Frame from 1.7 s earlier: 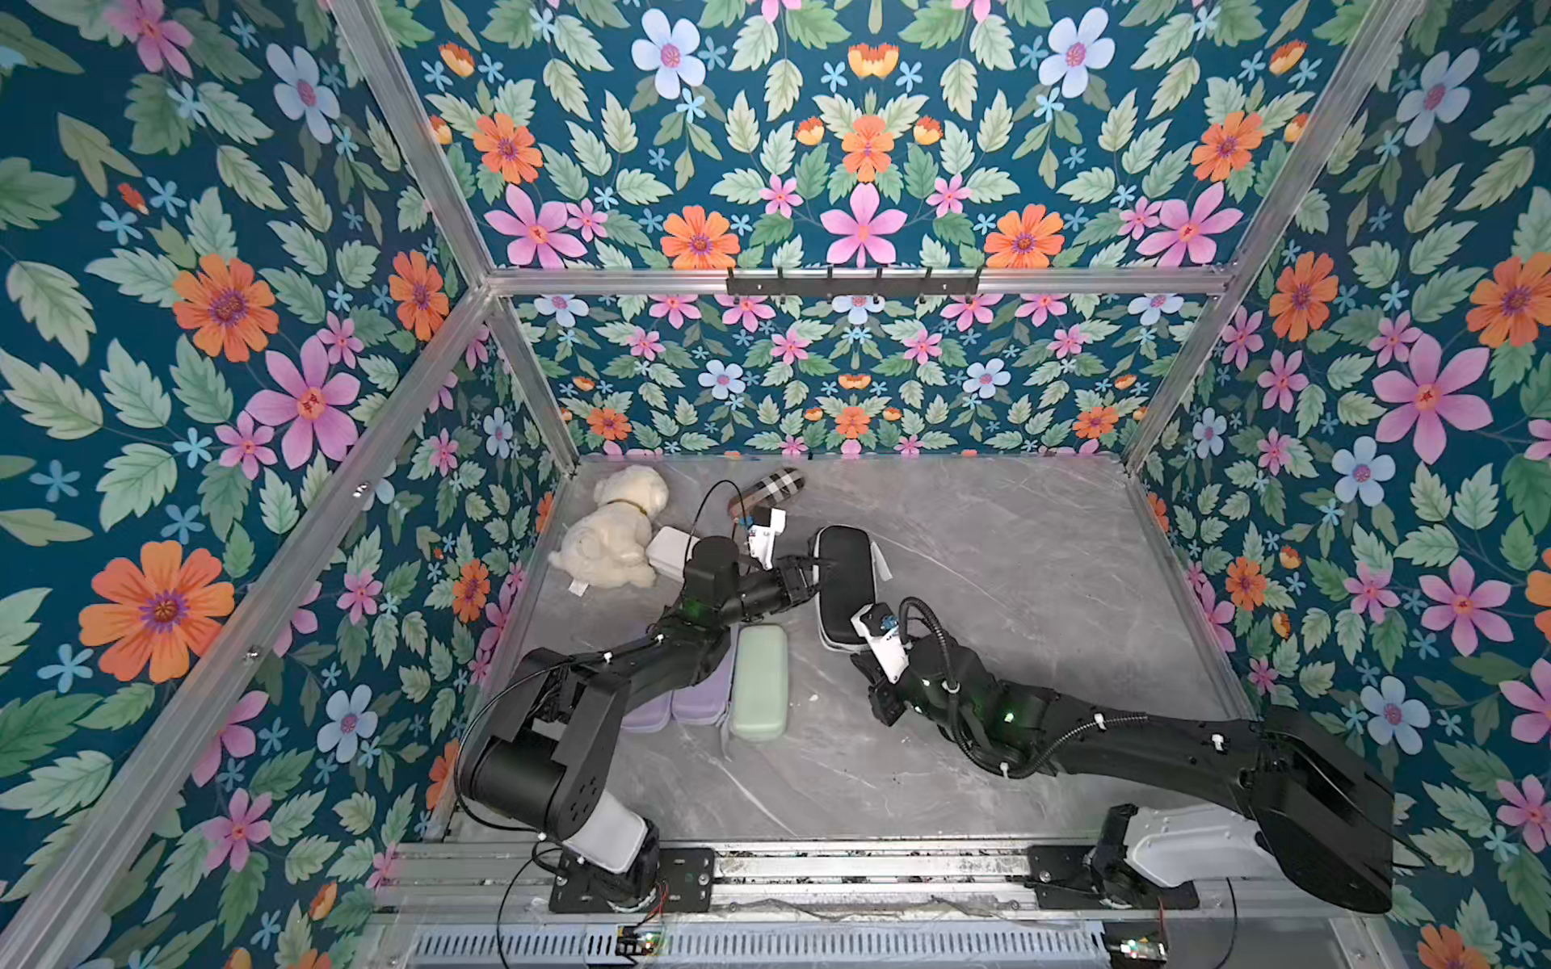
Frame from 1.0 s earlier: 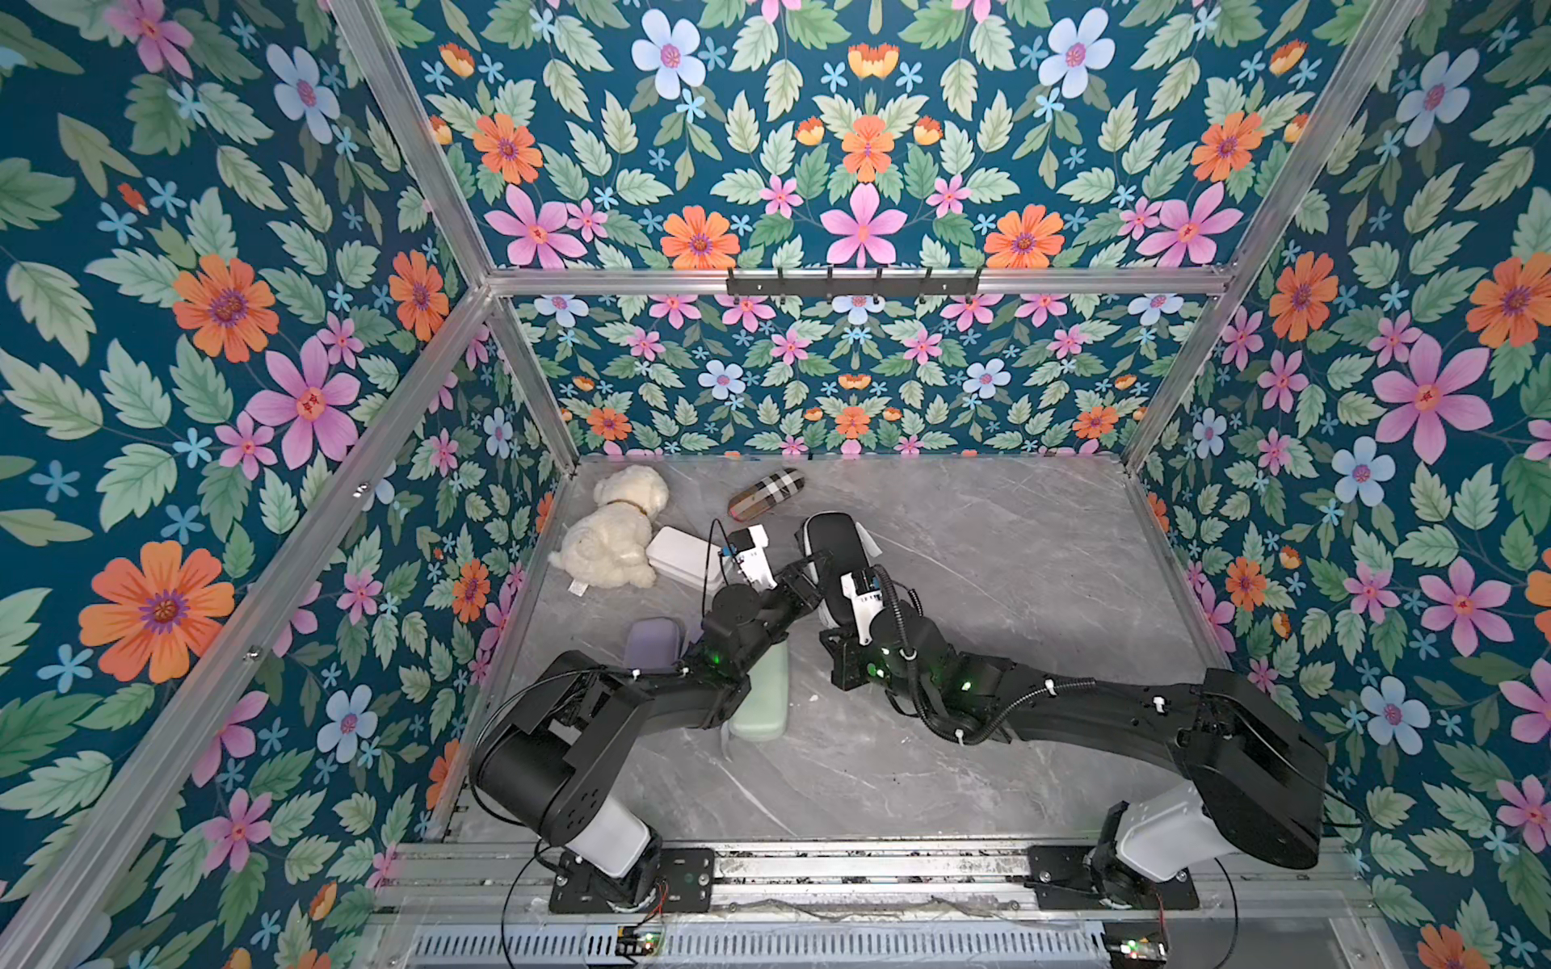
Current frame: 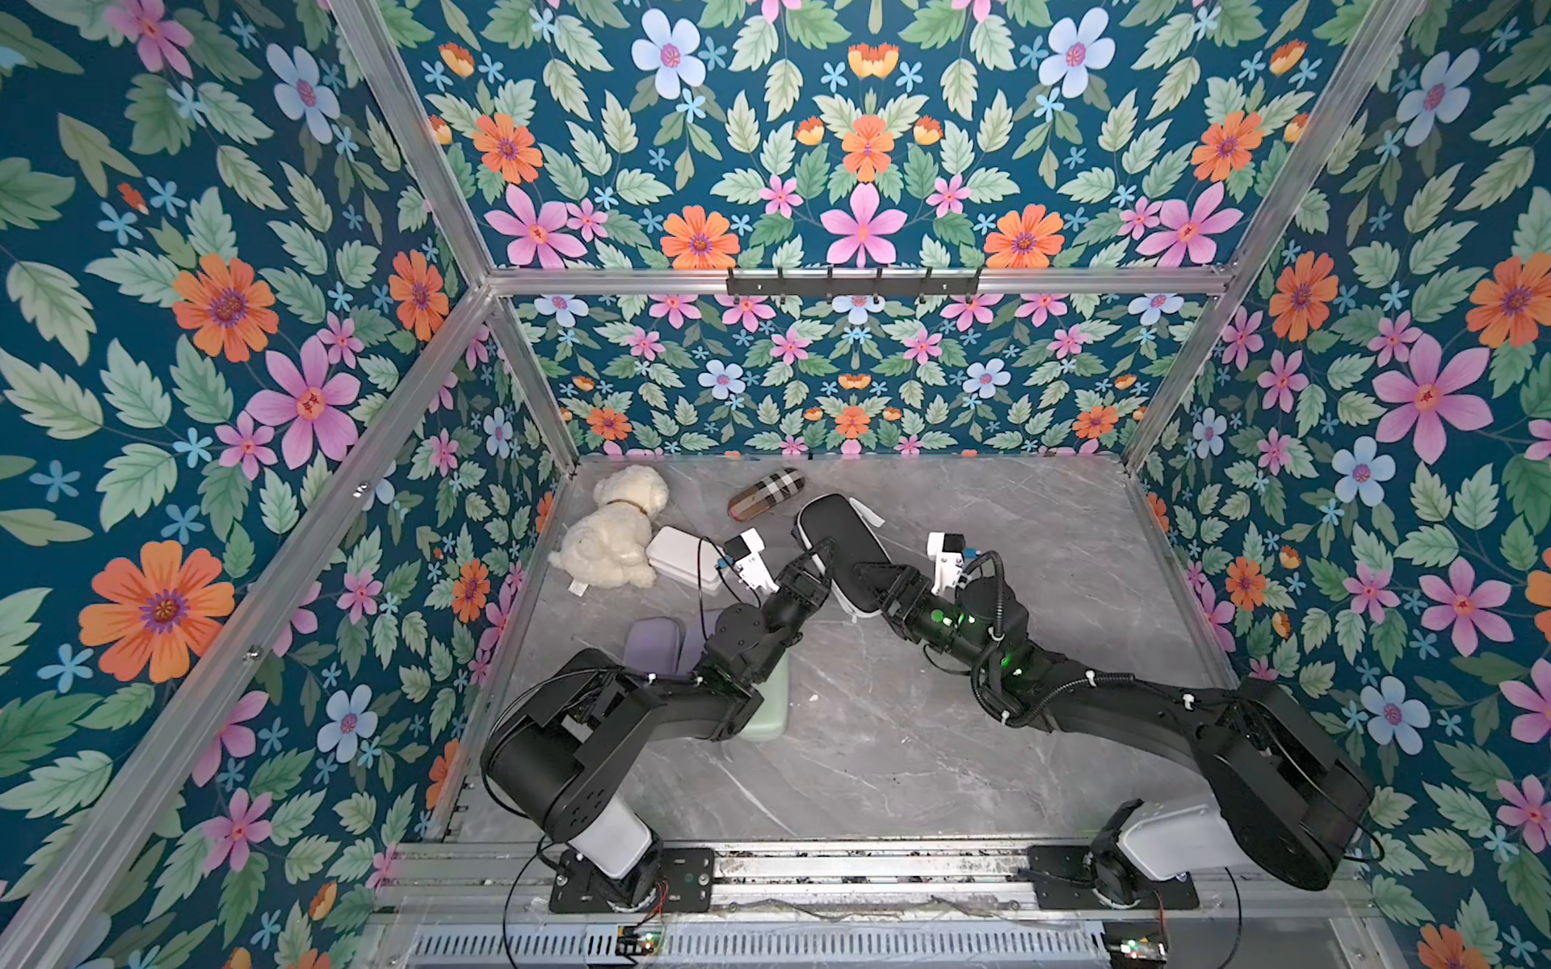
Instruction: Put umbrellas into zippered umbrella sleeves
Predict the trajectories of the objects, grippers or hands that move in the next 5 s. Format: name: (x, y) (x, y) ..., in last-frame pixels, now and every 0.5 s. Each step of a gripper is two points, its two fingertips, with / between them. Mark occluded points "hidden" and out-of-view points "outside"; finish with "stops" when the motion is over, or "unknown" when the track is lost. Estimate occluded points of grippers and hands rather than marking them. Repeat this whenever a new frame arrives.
black zippered umbrella sleeve: (846, 552) (890, 536) (882, 562) (870, 577) (859, 568) (848, 553) (843, 550) (842, 554) (846, 562) (853, 564) (868, 564)
robot's left gripper: (825, 544)/(829, 540) (796, 538)/(810, 529) (823, 569)/(835, 566) (837, 573)/(842, 570) (807, 560)/(810, 557) (811, 550)/(815, 547) (818, 551)/(823, 548) (820, 556)/(825, 553) (816, 563)/(821, 559) (823, 572)/(827, 567) (837, 592)/(847, 584)
robot's right gripper: (856, 567)/(868, 586) (911, 544)/(913, 554) (905, 568)/(905, 576) (889, 578)/(890, 585) (907, 611)/(917, 621) (893, 600)/(908, 594) (887, 582)/(897, 576) (886, 594)/(887, 594) (849, 617)/(869, 606) (871, 594)/(893, 615) (883, 566)/(887, 576)

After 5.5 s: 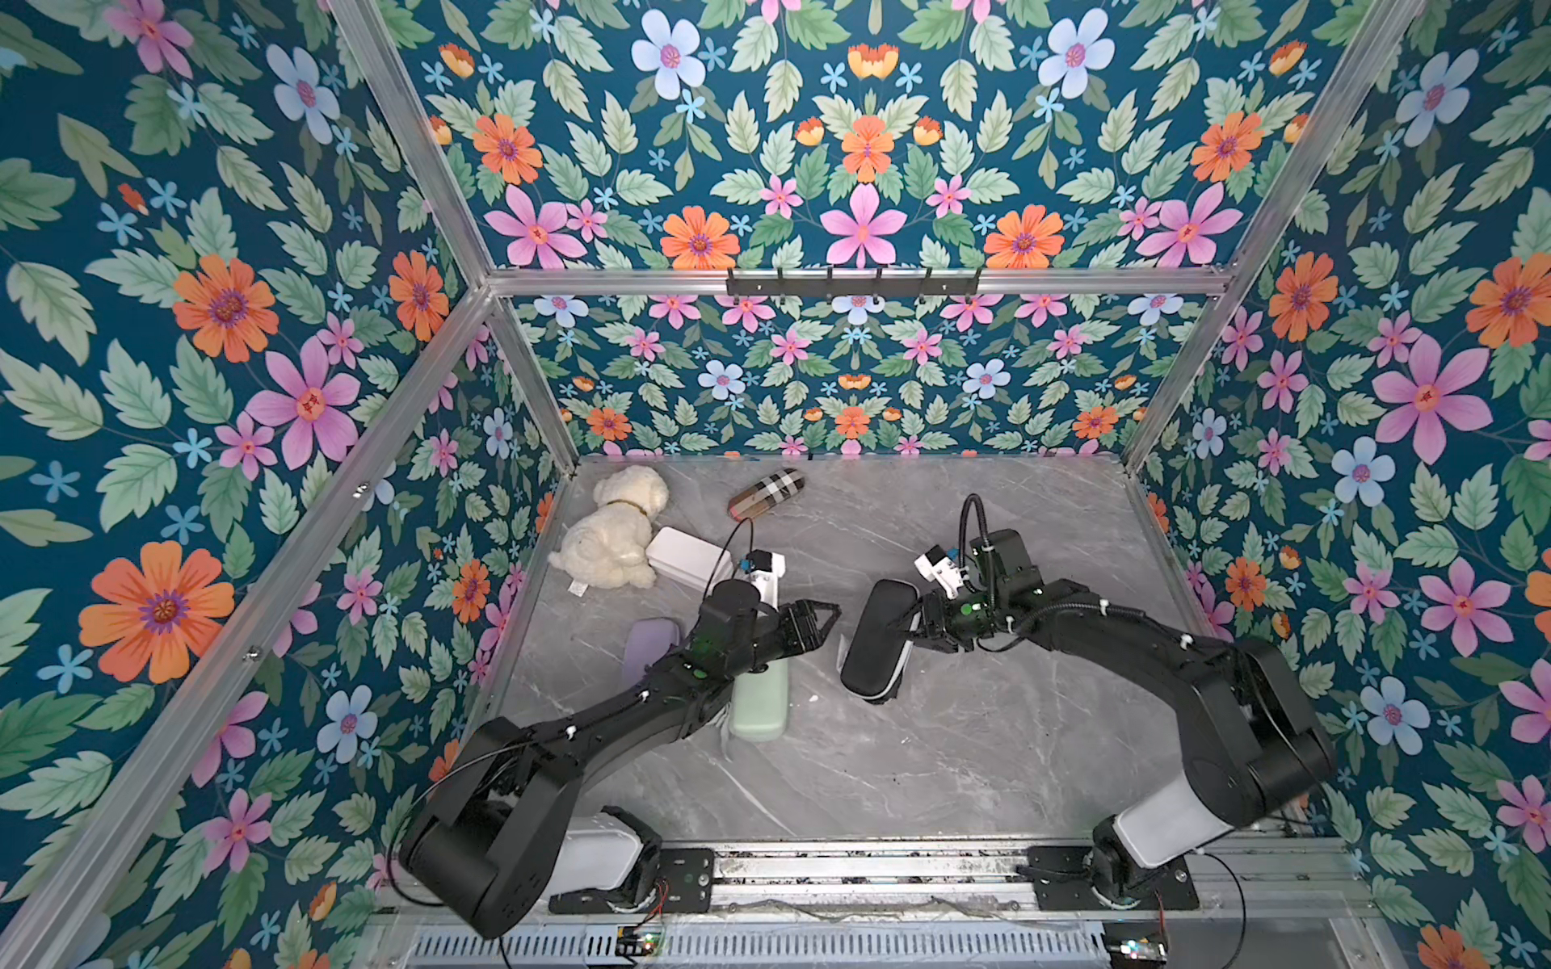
black zippered umbrella sleeve: (880, 640) (901, 659) (904, 661) (905, 661) (906, 661) (907, 661) (909, 661) (906, 663) (898, 654) (882, 635) (858, 635)
robot's left gripper: (815, 615)/(837, 609) (835, 633)/(860, 629) (868, 674)/(889, 670) (881, 680)/(893, 677) (887, 672)/(898, 670) (871, 684)/(892, 680) (877, 678)/(896, 675) (890, 681)/(896, 680) (862, 672)/(881, 664) (865, 631)/(880, 624) (858, 594)/(864, 592)
robot's right gripper: (888, 630)/(897, 635) (905, 641)/(940, 648) (914, 686)/(947, 701) (900, 679)/(929, 695) (887, 692)/(908, 707) (902, 668)/(933, 694) (910, 663)/(940, 685) (907, 676)/(932, 692) (910, 679)/(915, 683) (894, 654)/(897, 656) (891, 633)/(903, 636)

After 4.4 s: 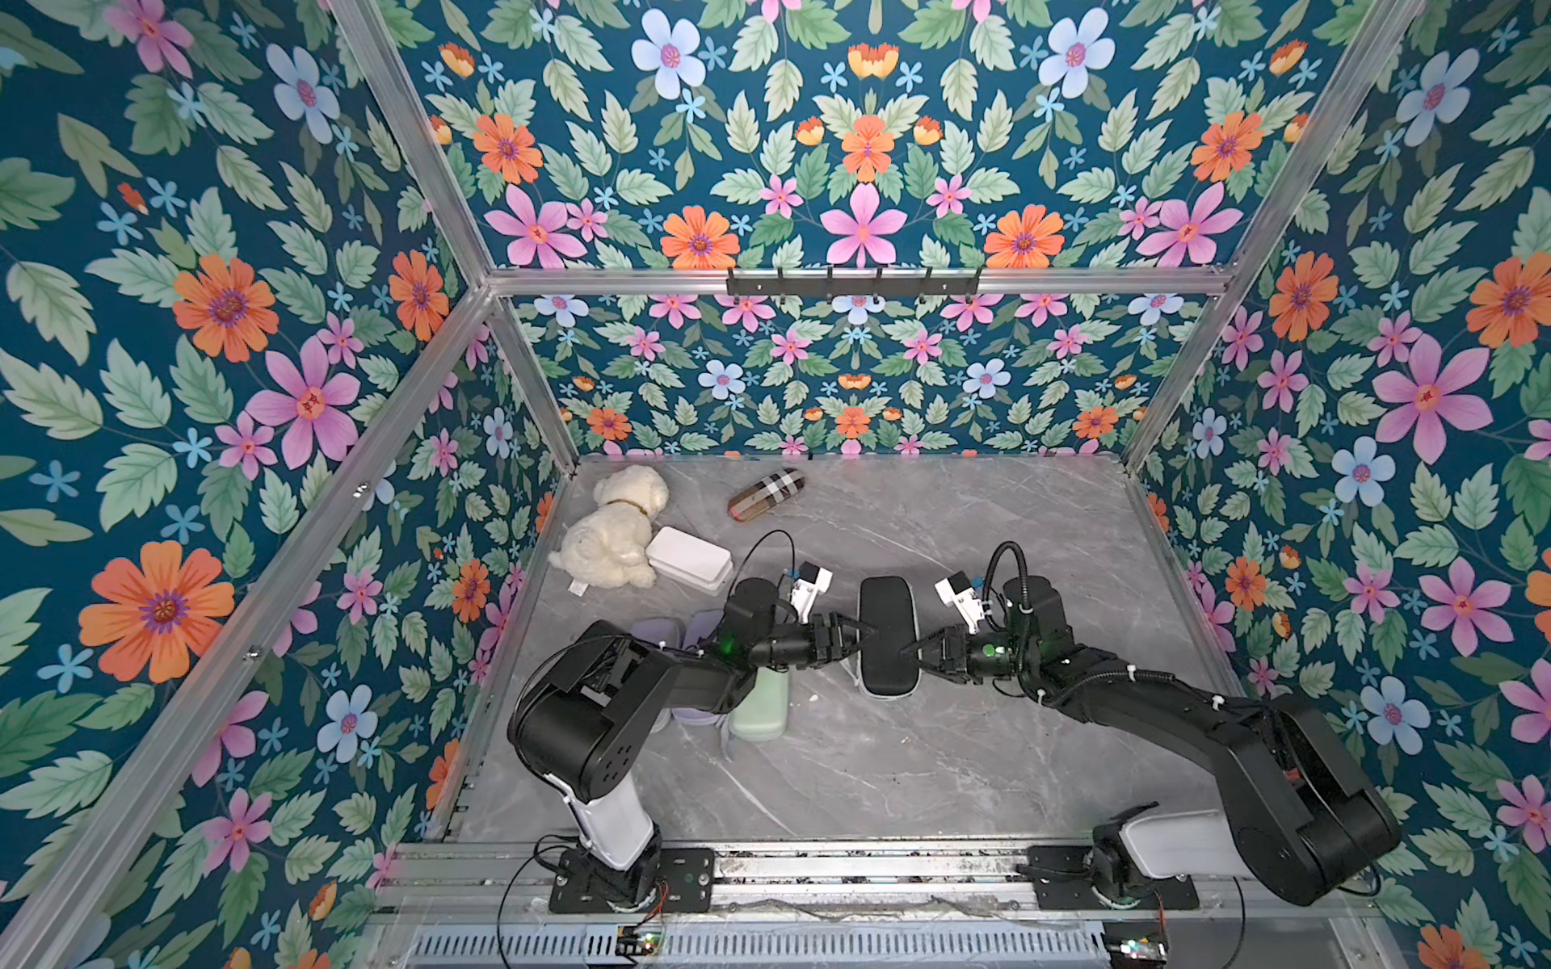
black zippered umbrella sleeve: (887, 635) (863, 635) (838, 635) (836, 644) (836, 644) (836, 642) (827, 628) (819, 613) (820, 604) (823, 595) (860, 649)
robot's left gripper: (861, 641)/(877, 634) (864, 602)/(868, 600) (851, 617)/(859, 621) (850, 628)/(858, 633) (851, 628)/(859, 633) (851, 625)/(859, 631) (833, 616)/(843, 619) (821, 592)/(830, 590) (810, 586)/(819, 581) (821, 582)/(830, 577) (854, 631)/(864, 627)
robot's right gripper: (900, 654)/(903, 657) (885, 644)/(893, 649) (904, 629)/(929, 607) (880, 626)/(902, 597) (884, 617)/(895, 601) (885, 614)/(886, 613) (860, 654)/(860, 653) (838, 686)/(838, 685) (827, 683)/(827, 682) (812, 668)/(813, 667) (897, 617)/(915, 609)

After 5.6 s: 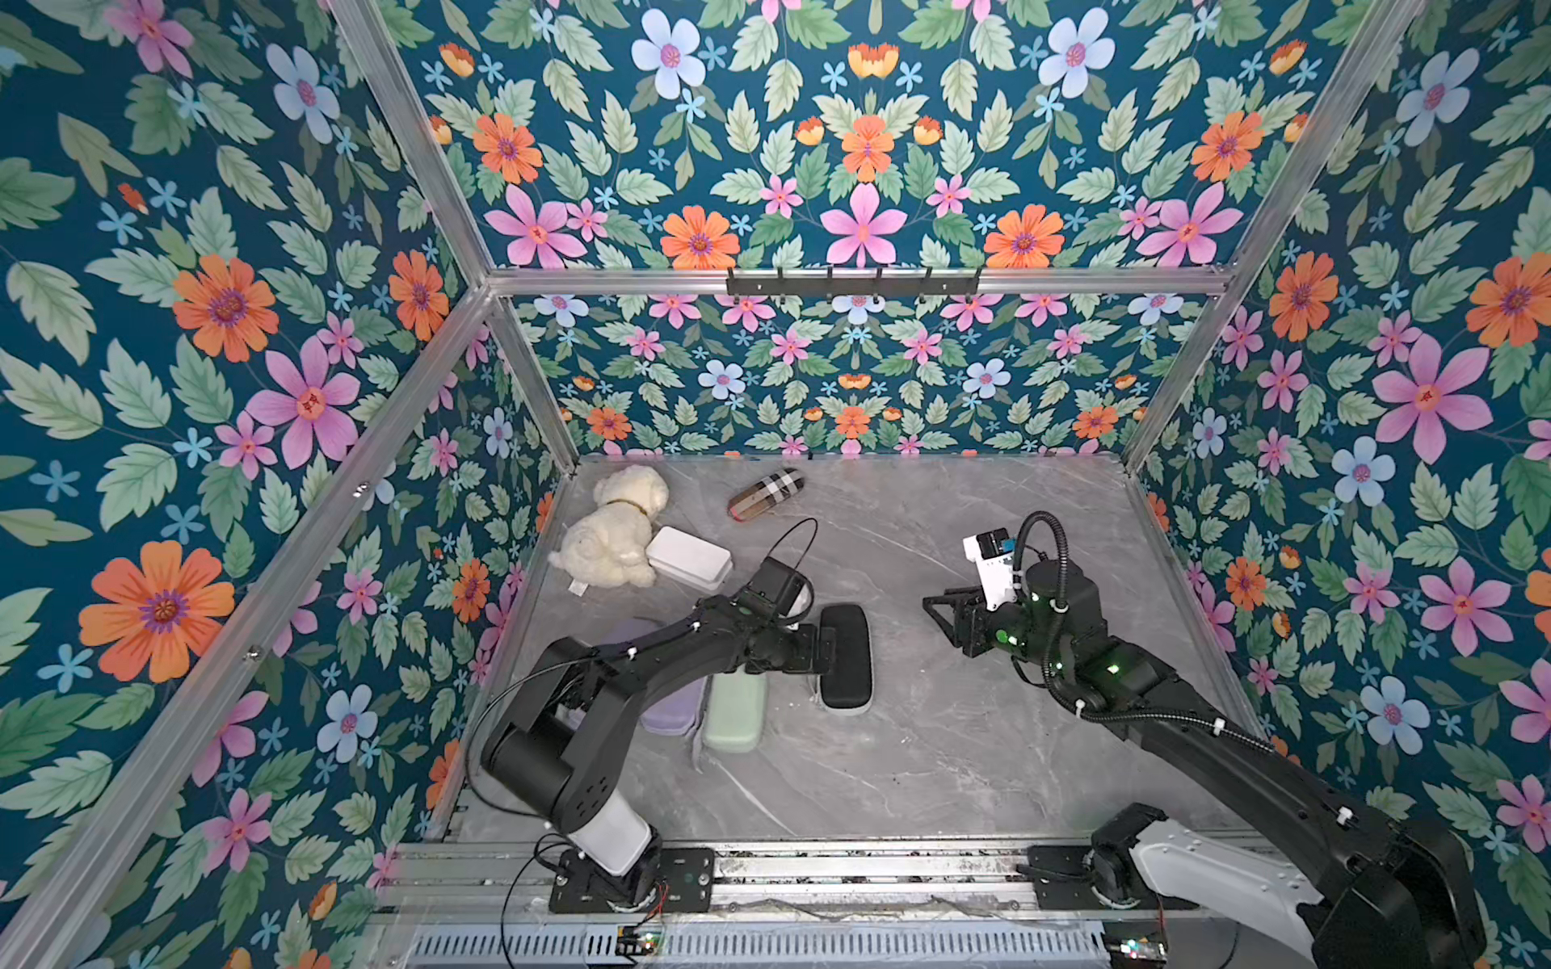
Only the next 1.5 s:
robot's left gripper: (783, 660)/(835, 660) (668, 592)/(730, 591) (604, 607)/(663, 596) (595, 599)/(654, 584)
robot's right gripper: (924, 602)/(943, 595) (1040, 600)/(1077, 605) (1043, 602)/(1096, 609) (1044, 591)/(1104, 602)

